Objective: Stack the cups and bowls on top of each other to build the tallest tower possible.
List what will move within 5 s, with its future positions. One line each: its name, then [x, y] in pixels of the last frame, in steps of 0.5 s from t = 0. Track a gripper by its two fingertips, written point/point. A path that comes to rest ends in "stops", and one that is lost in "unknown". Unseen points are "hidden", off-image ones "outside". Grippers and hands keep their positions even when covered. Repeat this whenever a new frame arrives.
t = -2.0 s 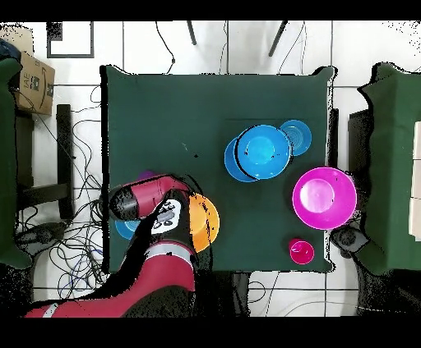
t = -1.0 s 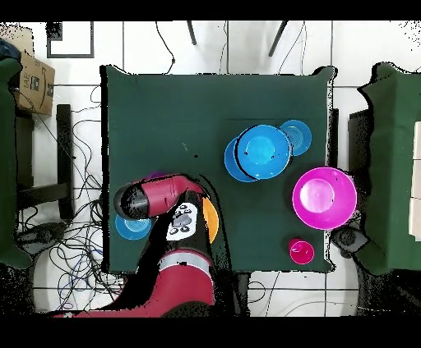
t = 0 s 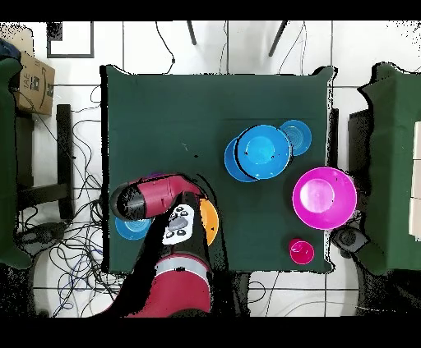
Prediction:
purple cup: [157, 186] [154, 187] [149, 189] [147, 190] [147, 190] [147, 190] [147, 190] [146, 190] [144, 190] [142, 188] [141, 187]
gripper: [159, 183]/[171, 186] [155, 184]/[167, 188] [153, 186]/[165, 189] [153, 187]/[165, 190] [159, 189]/[159, 189] [159, 189]/[159, 189] [159, 189]/[159, 189] [158, 189]/[158, 189] [152, 188]/[164, 191] [152, 188]/[164, 191] [146, 192]/[157, 194]

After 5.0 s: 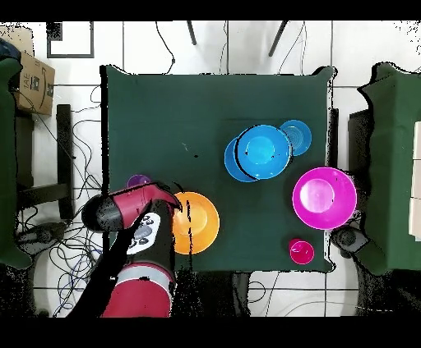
purple cup: [141, 187] [144, 190] [141, 189] [141, 186] [140, 185] [138, 170] [145, 154] [166, 138] [202, 129] [223, 133] [234, 141]
gripper: [146, 191]/[158, 193] [147, 193]/[159, 195] [149, 191]/[158, 193] [150, 182]/[150, 182] [151, 182]/[151, 182] [150, 170]/[150, 170] [159, 156]/[159, 156] [175, 147]/[175, 147] [223, 134]/[223, 134] [245, 137]/[245, 137] [251, 140]/[251, 140]

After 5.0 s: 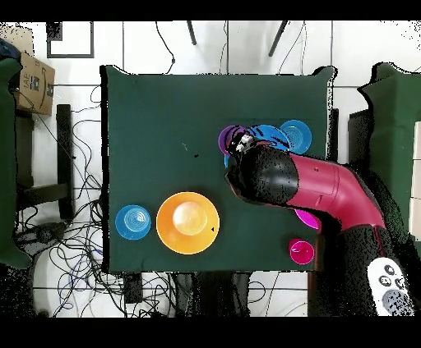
purple cup: [234, 141] [241, 148] [239, 150] [234, 149] [236, 150] [251, 152] [252, 156] [253, 160] [251, 169] [249, 175] [250, 174]
blue bowl: [264, 152] [264, 152] [264, 152] [264, 152] [264, 152] [264, 152] [264, 152] [264, 152] [259, 157] [250, 168] [251, 168]
gripper: [253, 143]/[253, 143] [259, 150]/[259, 150] [254, 149]/[254, 149] [249, 148]/[249, 148] [252, 148]/[252, 148] [266, 153]/[266, 153] [267, 155]/[267, 155] [267, 160]/[267, 160] [261, 170]/[261, 170] [259, 175]/[259, 175] [259, 173]/[259, 173]

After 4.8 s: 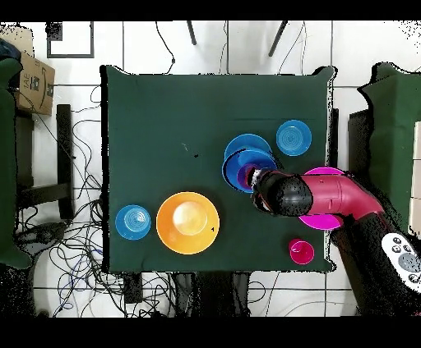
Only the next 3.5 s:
purple cup: [250, 176] [250, 171] [251, 165] [252, 158] [251, 158] [251, 158] [251, 158] [250, 165]
blue bowl: [250, 170] [253, 165] [255, 161] stops
gripper: [260, 175]/[260, 175] [259, 172]/[259, 172] [261, 165]/[261, 165] [262, 159]/[262, 159] [261, 159]/[261, 159] [261, 159]/[261, 159] [261, 159]/[261, 159] [256, 157]/[266, 160]

